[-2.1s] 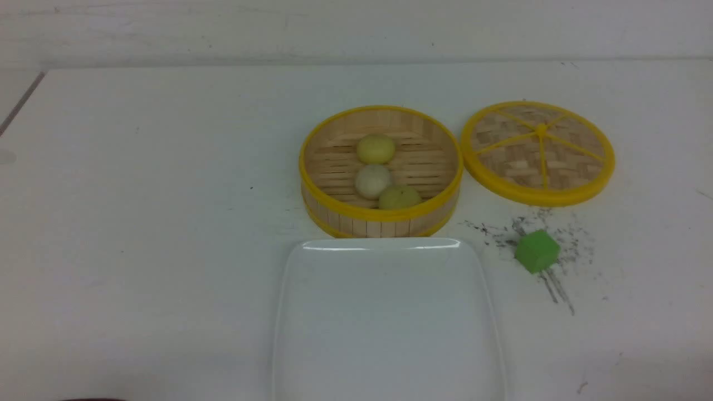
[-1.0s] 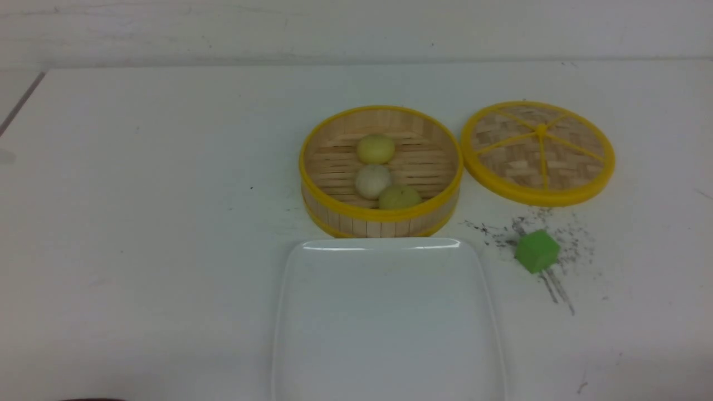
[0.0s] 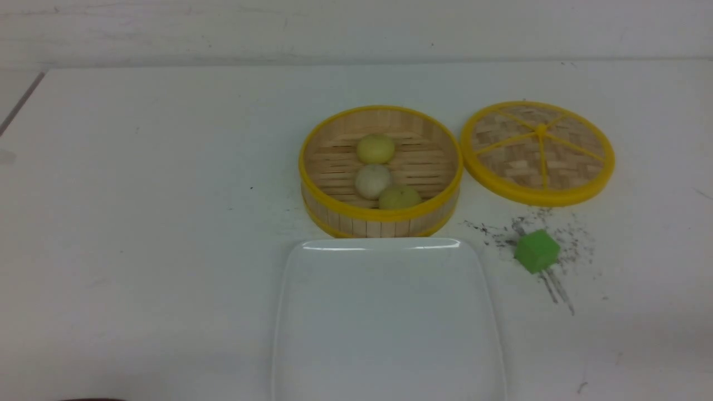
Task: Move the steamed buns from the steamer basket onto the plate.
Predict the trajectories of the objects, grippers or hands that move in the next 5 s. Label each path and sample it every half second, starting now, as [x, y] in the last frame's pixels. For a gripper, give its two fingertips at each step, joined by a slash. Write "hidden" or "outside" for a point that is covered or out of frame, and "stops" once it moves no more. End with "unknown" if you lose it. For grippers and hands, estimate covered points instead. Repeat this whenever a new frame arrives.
robot's left gripper: outside outside outside outside outside [41, 273]/[64, 267] [45, 169]/[73, 163] [115, 198]/[139, 193] [116, 198]/[141, 195] [112, 199]/[139, 197] [107, 197]/[133, 195]
robot's right gripper: outside outside outside outside outside outside [611, 72]/[630, 67] [465, 117]/[480, 109] [416, 169]/[430, 160] [391, 192]/[404, 180] [398, 193]/[404, 187]

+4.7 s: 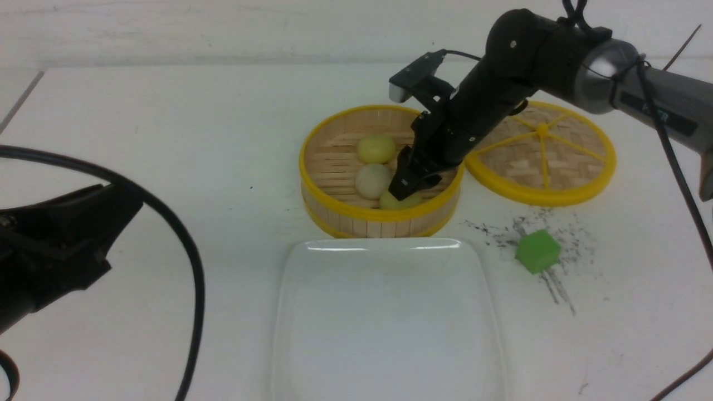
yellow steamed bun: [400, 200] [403, 192] [408, 141] [436, 166] [457, 280] [451, 274] [444, 281] stops
robot's right gripper: [394, 192]/[406, 181] [401, 191]/[402, 190] [408, 126]/[408, 126] [434, 148]/[434, 147] [450, 262]/[450, 262] [443, 258]/[445, 256] [427, 256]/[450, 233] [403, 143]/[424, 125] [389, 113]/[413, 97] [396, 112]/[422, 96] [378, 137]/[402, 125]

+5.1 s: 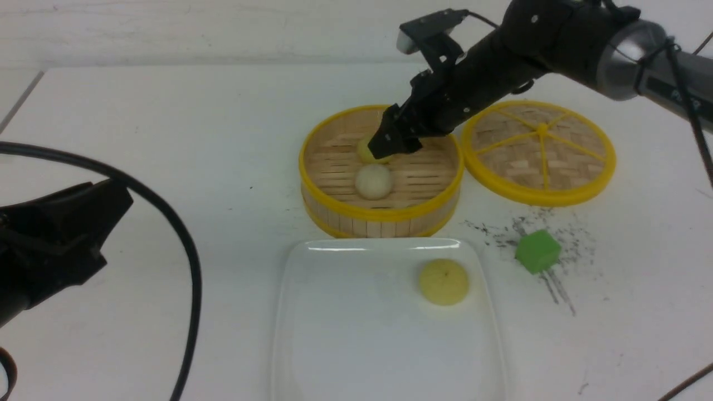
white steamed bun: [373, 182] [374, 182] [375, 182] [417, 97] [448, 101] [465, 238] [472, 322] [463, 326] [455, 331] [455, 339] [455, 339]
robot's left gripper: [96, 195]/[124, 192] [96, 195]/[123, 192] [96, 195]/[123, 192] [98, 196]/[126, 193] [102, 197]/[129, 195] [107, 198]/[134, 197] [107, 199]/[134, 197] [107, 199]/[134, 197] [107, 200]/[134, 198] [115, 209]/[142, 209] [102, 187]/[131, 188]
robot's right gripper: [374, 149]/[397, 137] [363, 172]/[385, 159] [369, 179]/[380, 172] [391, 109]/[392, 108] [479, 40]/[481, 39] [495, 262]/[496, 260] [463, 302]/[464, 301] [452, 318]/[453, 316] [445, 330]/[459, 310] [451, 271]/[473, 238] [618, 137]/[660, 81]

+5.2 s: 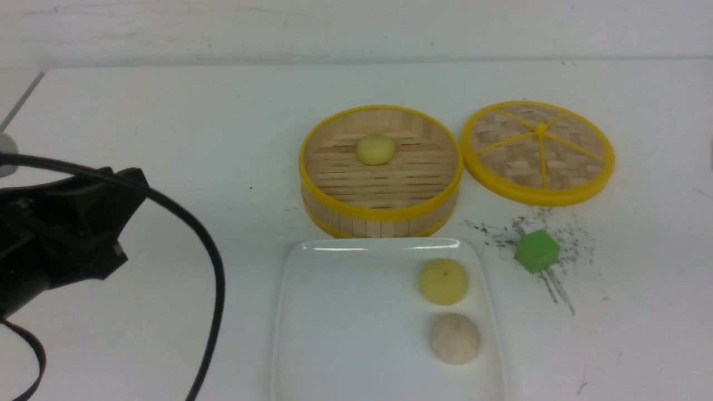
robot's left gripper: [114, 181]/[142, 183] [176, 143]/[197, 145] [283, 77]/[300, 78] [316, 58]/[330, 53] [324, 62]/[338, 61] [224, 14]/[244, 12] [169, 58]/[190, 60] [221, 73]/[237, 74] [308, 80]/[318, 80] [317, 89]/[327, 84] [227, 20]/[245, 20]
robot's right gripper: [712, 144]/outside outside outside outside outside outside outside outside outside outside outside

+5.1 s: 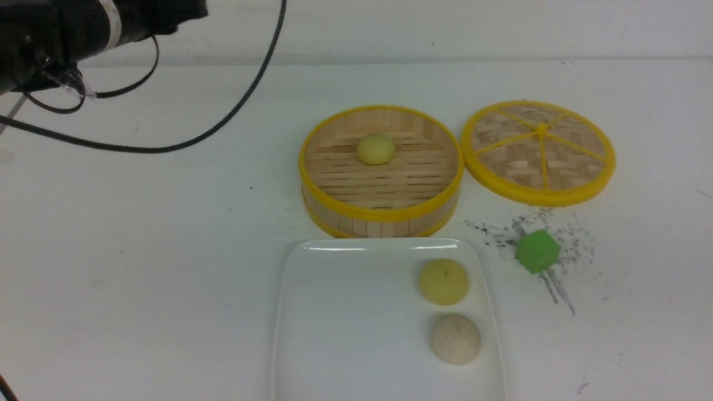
robot's left gripper: outside [4, 57]/[32, 61] [187, 132]/[206, 137] [296, 62]/[313, 66] [318, 108]/[345, 113] [350, 89]/[375, 92] [328, 109]/[349, 112] [361, 129]/[379, 133] [374, 133]/[391, 139] [367, 127]/[384, 134] [370, 140]/[379, 144]

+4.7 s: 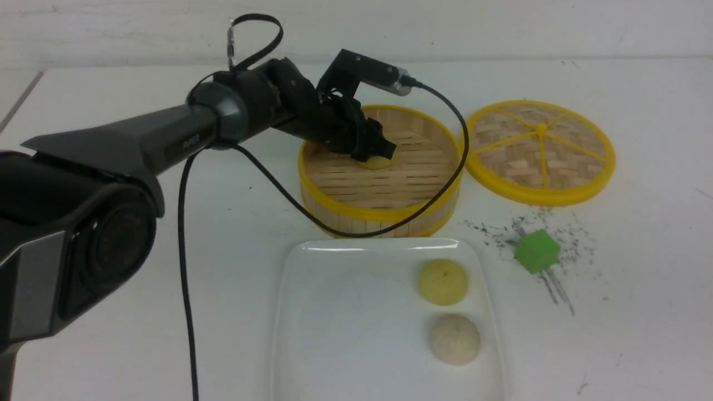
yellow steamed bun: [377, 153] [373, 151] [364, 110] [328, 91] [320, 169] [329, 249] [335, 287] [331, 295] stops
robot's left gripper: [366, 141]/[383, 148] [374, 143]/[375, 144] [373, 85]/[374, 85] [319, 45]/[321, 46] [313, 93]/[315, 94] [328, 237]/[330, 238] [340, 264]/[342, 265] [302, 249]/[344, 259] [239, 30]/[291, 42] outside outside

